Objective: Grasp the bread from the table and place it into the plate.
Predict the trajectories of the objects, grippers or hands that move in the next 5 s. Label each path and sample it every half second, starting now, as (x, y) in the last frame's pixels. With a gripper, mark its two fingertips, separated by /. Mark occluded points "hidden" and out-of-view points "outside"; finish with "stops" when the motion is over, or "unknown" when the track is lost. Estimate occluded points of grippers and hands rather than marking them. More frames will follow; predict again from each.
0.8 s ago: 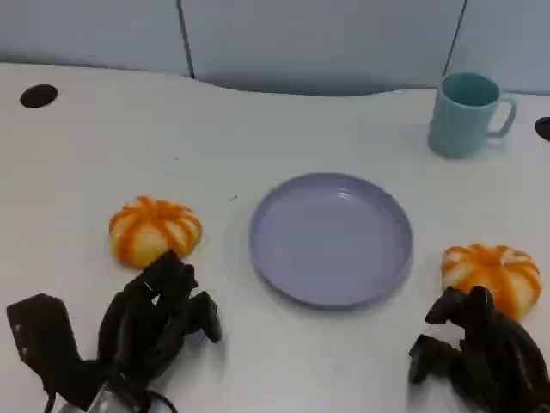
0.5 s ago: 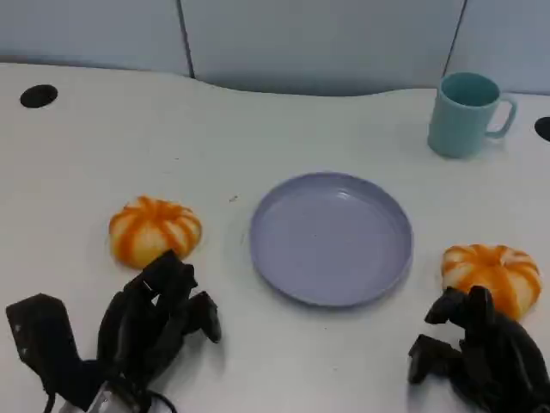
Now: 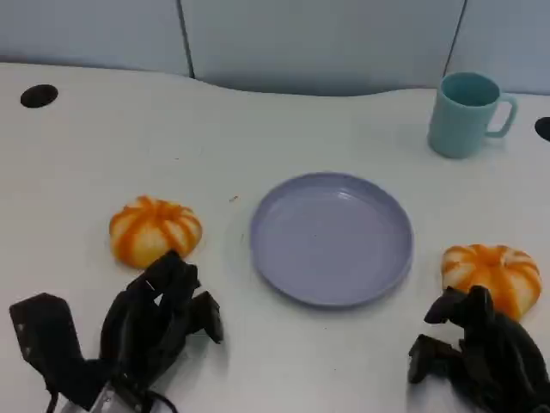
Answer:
orange striped bread bun: (156, 232) (156, 232) (156, 232) (156, 232) (156, 232) (156, 232) (154, 232) (151, 233) (153, 237) (166, 237) (205, 221)
left gripper: (218, 340)/(196, 284) (216, 339)/(192, 284) (216, 296)/(221, 244) (165, 288)/(186, 201) (129, 280)/(160, 176) (128, 269)/(161, 182) (133, 265)/(170, 201) (134, 268)/(170, 213) (142, 272)/(168, 218) (163, 272)/(178, 219) (202, 259)/(215, 204)
right gripper: (415, 380)/(428, 319) (414, 379)/(427, 318) (412, 380)/(425, 319) (409, 380)/(423, 319) (408, 380)/(422, 320) (409, 381)/(422, 321) (410, 385)/(424, 324) (415, 393)/(430, 331) (420, 400)/(435, 337) (420, 400)/(436, 338) (417, 396)/(433, 335)

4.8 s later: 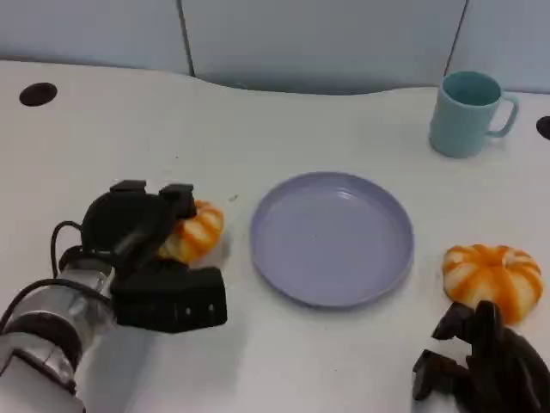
orange striped bread bun: (180, 231) (243, 207) (306, 184) (331, 194) (332, 227) (335, 256) (342, 263) stops
left gripper: (179, 268)/(189, 213) (236, 245)/(253, 191) (293, 223)/(317, 169) (312, 218)/(344, 168) (307, 225)/(346, 181) (302, 229)/(346, 185) (303, 216)/(333, 152) (289, 209)/(297, 143) (259, 243)/(255, 191) (239, 314)/(229, 258) (229, 340)/(211, 286)
right gripper: (418, 397)/(435, 336) (415, 394)/(431, 333) (411, 392)/(428, 331) (409, 392)/(425, 330) (407, 394)/(423, 332) (406, 395)/(422, 333) (407, 395)/(423, 333) (408, 393)/(424, 331) stops

